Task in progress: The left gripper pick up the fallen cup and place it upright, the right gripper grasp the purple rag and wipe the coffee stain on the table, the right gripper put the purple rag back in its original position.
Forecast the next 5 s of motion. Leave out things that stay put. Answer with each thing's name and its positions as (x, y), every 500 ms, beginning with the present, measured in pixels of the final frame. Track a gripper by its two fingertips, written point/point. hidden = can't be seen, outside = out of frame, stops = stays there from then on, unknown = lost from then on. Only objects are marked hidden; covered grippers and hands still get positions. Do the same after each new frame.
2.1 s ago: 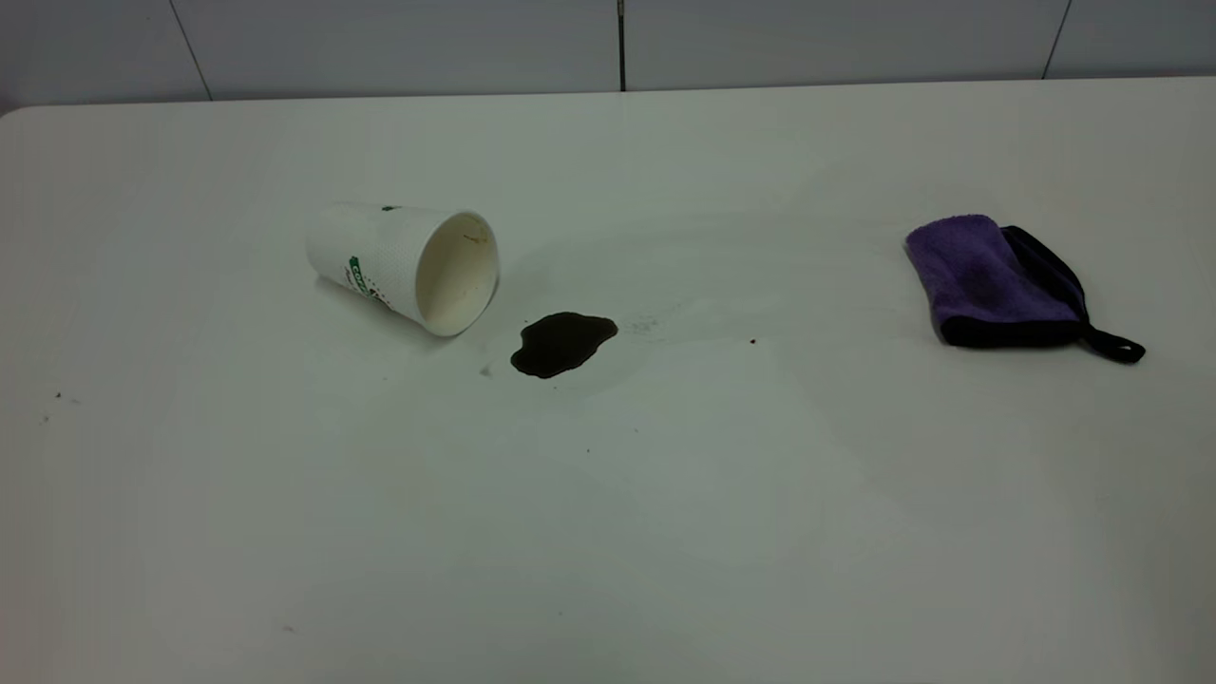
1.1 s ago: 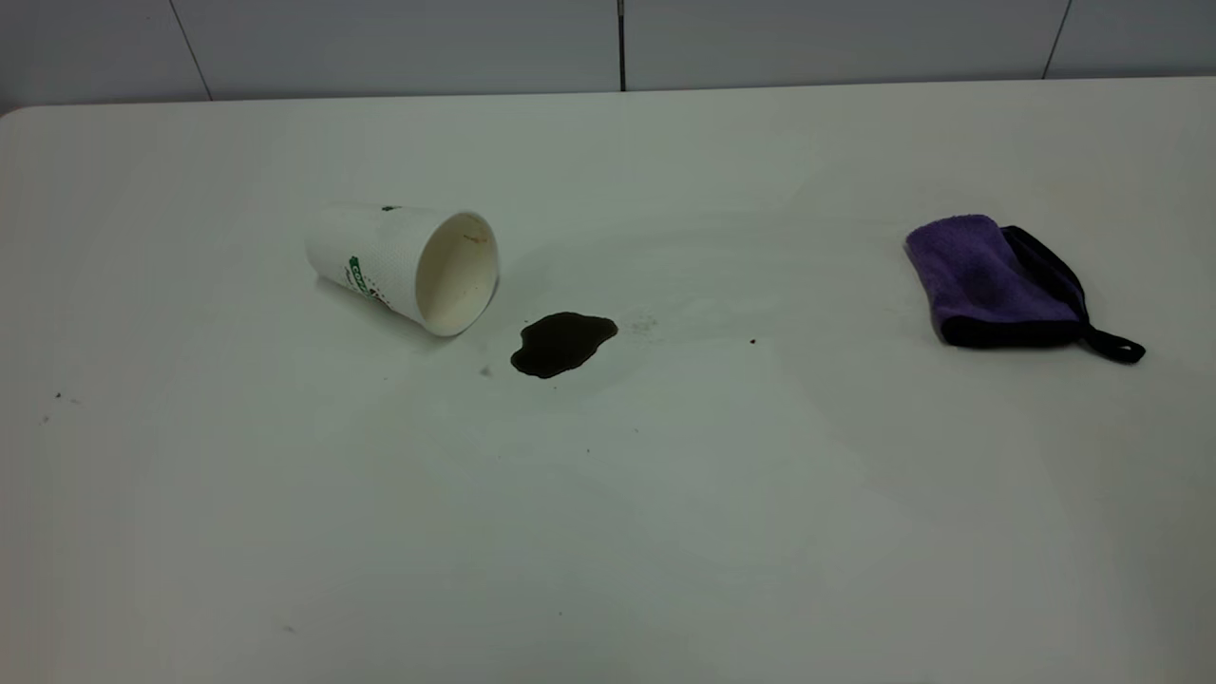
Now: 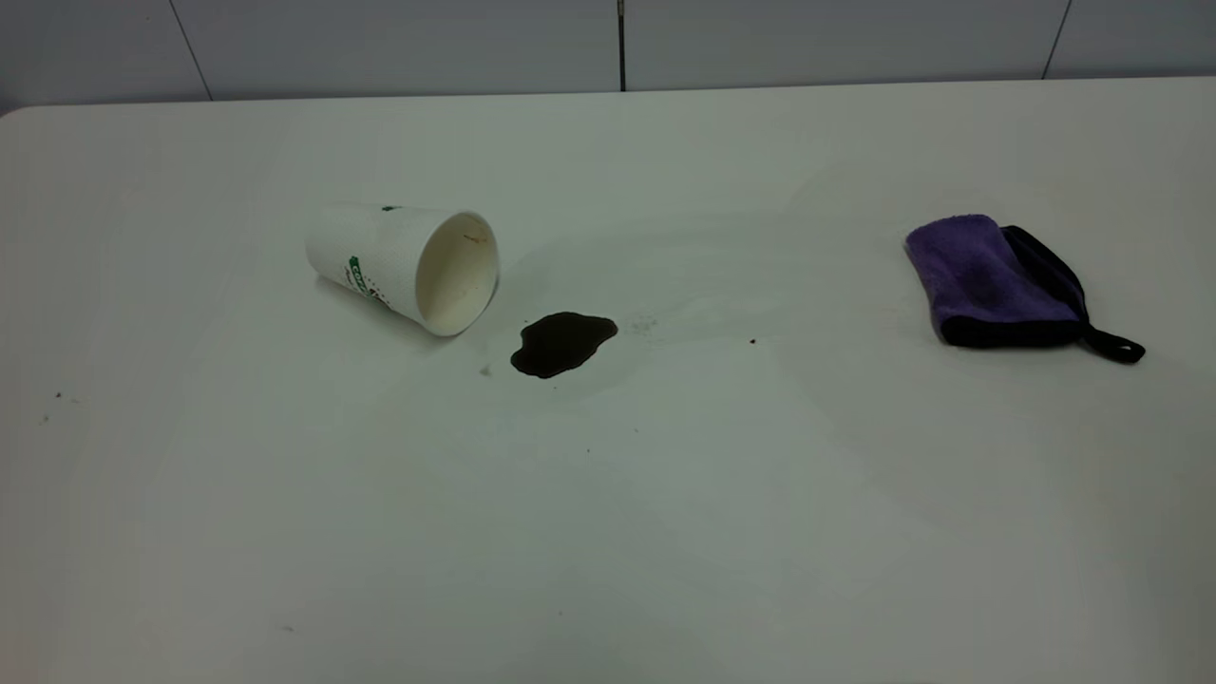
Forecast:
white paper cup: (407, 268) (407, 268) (407, 268) (407, 268) (407, 268) (383, 190) (360, 107) (343, 127) (380, 201) stops
robot's left gripper: outside outside outside/(217, 77) (361, 122)/(431, 205) (410, 182)/(451, 260) (352, 189)/(356, 198) outside (289, 114)/(290, 114) (329, 187)/(339, 188) (251, 46)/(330, 56) outside

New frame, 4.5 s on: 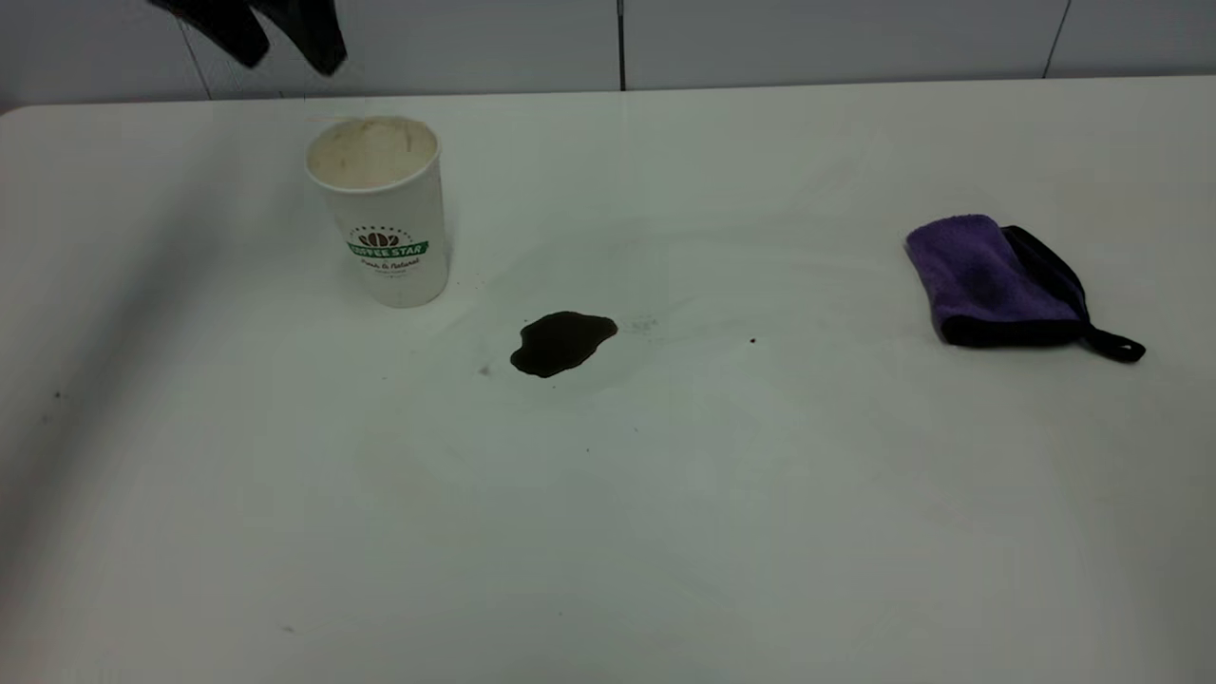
robot's left gripper: (258, 61)/(335, 71) outside outside outside outside outside outside stops

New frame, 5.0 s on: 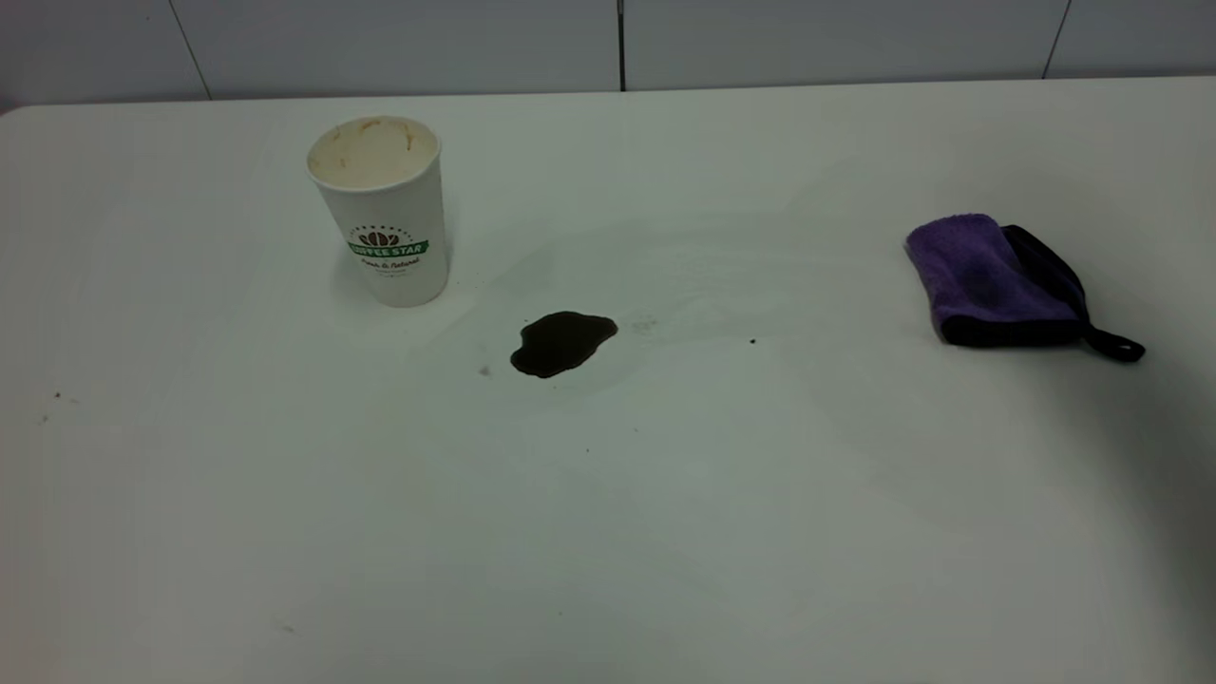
purple rag with black trim: (1003, 287) (999, 287) (889, 300) (779, 313) (643, 334) (523, 340) (549, 329) (593, 304) (565, 356) (639, 313) (878, 278)
robot's right gripper: outside (974, 205)/(1068, 184) (941, 263)/(1019, 242) (869, 279)/(876, 277) (605, 334)/(611, 331) (484, 318)/(491, 315) (491, 322)/(498, 319) (618, 287)/(625, 286) (537, 367)/(544, 365) (590, 313)/(597, 311) (861, 275)/(869, 275)

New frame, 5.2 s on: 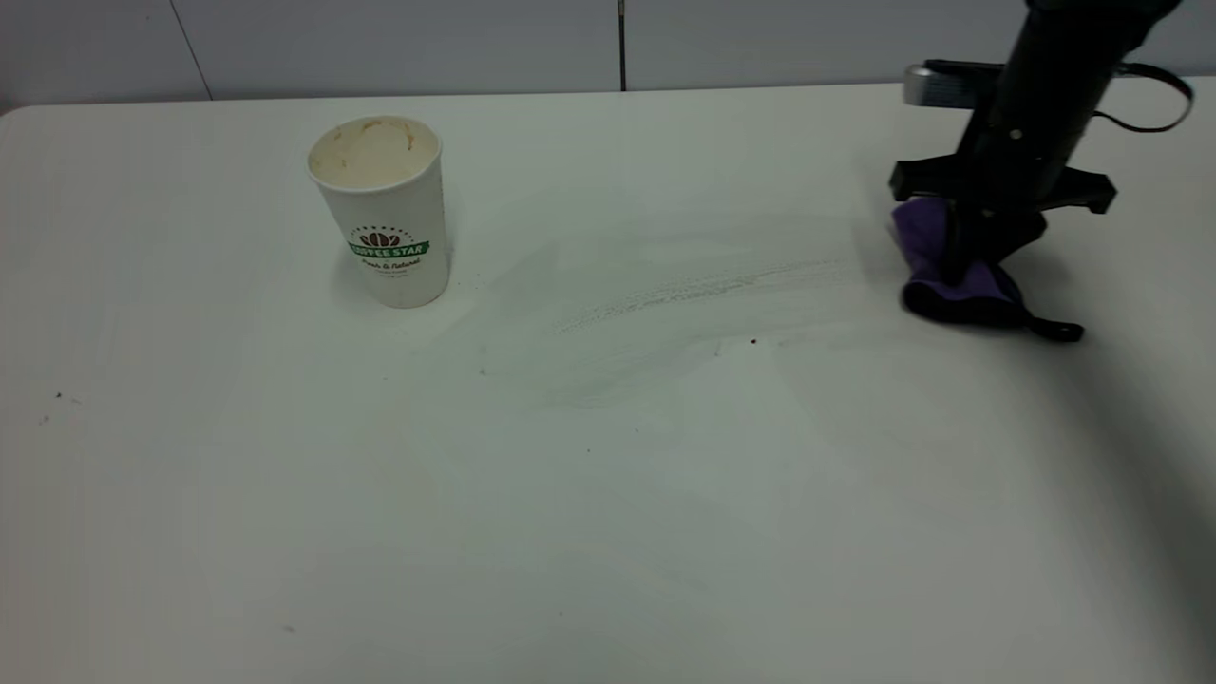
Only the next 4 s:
purple rag with black trim: (961, 268) (1049, 284) stops
robot's right gripper: (937, 272)/(949, 272) (1005, 237)/(1096, 232) outside outside outside outside outside outside outside

